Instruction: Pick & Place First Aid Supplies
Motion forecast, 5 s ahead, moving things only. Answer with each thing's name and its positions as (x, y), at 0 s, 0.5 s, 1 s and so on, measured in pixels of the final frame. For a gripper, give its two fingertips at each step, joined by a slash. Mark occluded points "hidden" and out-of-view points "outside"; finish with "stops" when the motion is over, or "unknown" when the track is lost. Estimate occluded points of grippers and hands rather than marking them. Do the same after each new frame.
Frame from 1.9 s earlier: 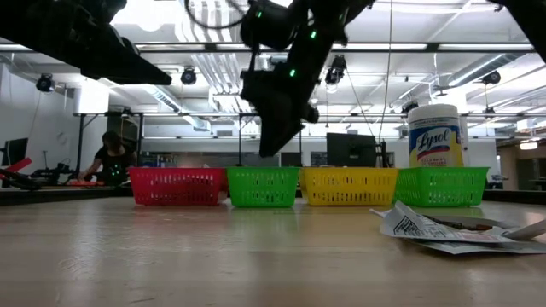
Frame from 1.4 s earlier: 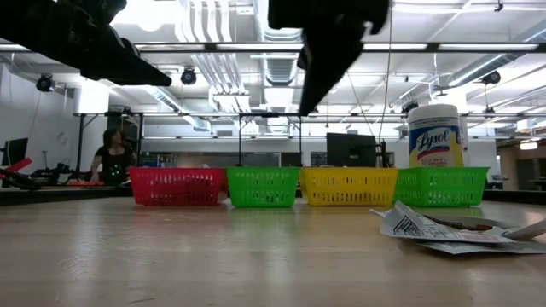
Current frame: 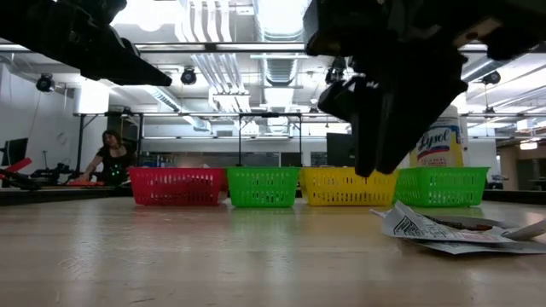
small white sachet: (427, 225) (427, 225) (416, 226) (411, 224) (400, 225) (388, 226) (360, 224) (336, 221) (317, 223) stops
robot's right gripper: (384, 169)/(367, 173) (385, 204)/(367, 204) (394, 228)/(376, 227) (387, 228)/(377, 227) (377, 220)/(362, 219) (370, 219)/(364, 219) (367, 218)/(366, 218) (357, 205)/(357, 205) (331, 192)/(331, 192) (339, 177)/(339, 177) (334, 187)/(326, 187)

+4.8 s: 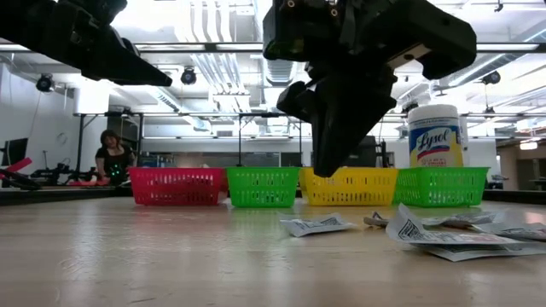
small white sachet: (317, 225) (320, 225) (300, 197) (280, 169) (264, 144) (261, 138) (260, 162) (261, 181) (261, 187) (261, 193) hidden
robot's right gripper: (326, 172)/(325, 172) (345, 217)/(330, 215) (346, 240)/(340, 238) (339, 209)/(338, 209) (284, 135)/(284, 135) (282, 139)/(282, 139) (277, 158)/(277, 157) (279, 173)/(279, 173) (279, 173)/(279, 173) (278, 162)/(275, 160) (334, 108)/(331, 109)

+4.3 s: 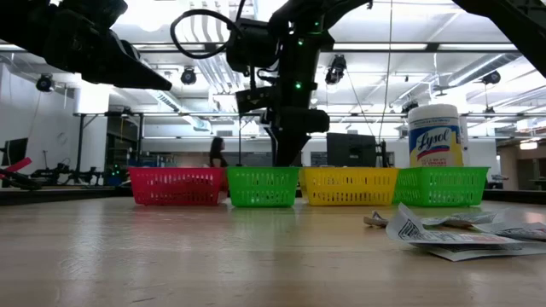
robot's right gripper: (280, 174)/(278, 172) (308, 126)/(306, 126) (368, 93)/(363, 95) (429, 118)/(422, 119) (446, 137)/(444, 138) (453, 147)/(455, 154) (461, 175)/(470, 179) (470, 195)/(480, 200) (474, 208)/(485, 212) (482, 227)/(493, 229) (491, 238)/(499, 238)

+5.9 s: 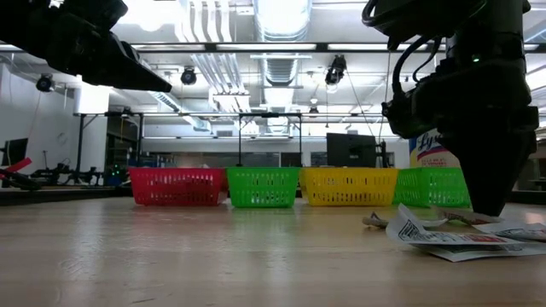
small red-printed sachet: (467, 217) (467, 200) (446, 169) (343, 83) (258, 20) (256, 54) (262, 86) (261, 122) (262, 162) (263, 176) (263, 184)
robot's left gripper: (170, 87)/(166, 86) (170, 87)/(166, 86) (170, 87)/(166, 86) (169, 88)/(166, 88) (169, 89)/(166, 88) (170, 86)/(167, 85) (165, 74)/(158, 70) (154, 76)/(144, 70) (152, 83)/(141, 77) stops
robot's right gripper: (498, 238)/(498, 238) (490, 207)/(490, 207) (471, 178)/(471, 178) (355, 97)/(355, 97) (262, 30)/(262, 30) (259, 61)/(259, 61) (268, 84)/(268, 84) (271, 129)/(271, 129) (272, 166)/(272, 166) (273, 171)/(273, 171) (269, 170)/(269, 170)

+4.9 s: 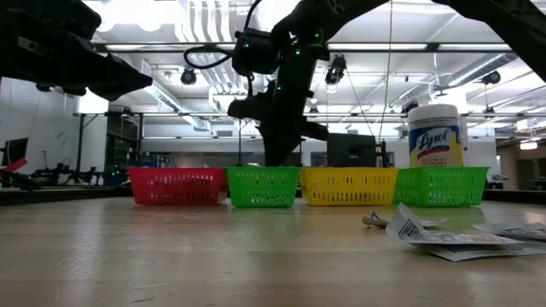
robot's left gripper: (151, 81)/(139, 75) (151, 81)/(139, 75) (150, 85)/(137, 80) (150, 85)/(137, 80) (150, 85)/(137, 80) (145, 84)/(132, 78) (135, 82)/(122, 76) stops
robot's right gripper: (271, 170)/(271, 170) (263, 166)/(269, 167) (302, 129)/(305, 131) (348, 111)/(343, 114) (410, 136)/(401, 137) (387, 144)/(379, 145) (381, 172)/(374, 173) (388, 174)/(367, 175) (381, 200)/(361, 199) (383, 223)/(366, 220) (379, 221)/(372, 220)

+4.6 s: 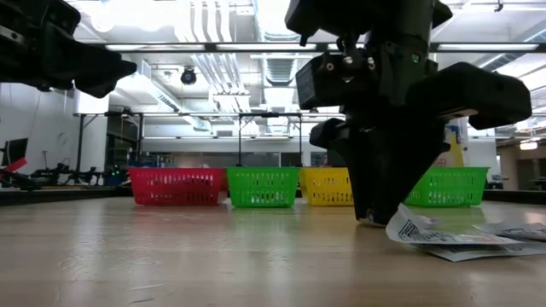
small red-printed sachet: (399, 222) (400, 222) (393, 210) (322, 142) (263, 97) (259, 104) (261, 130) (259, 161) (260, 175) (260, 189) hidden
robot's right gripper: (383, 223)/(368, 220) (379, 220)/(374, 219) (377, 217)/(377, 217) (318, 132)/(318, 132) (254, 85)/(254, 85) (261, 102)/(261, 102) (259, 116)/(259, 116) (257, 155)/(257, 155) (261, 166)/(261, 166) stops

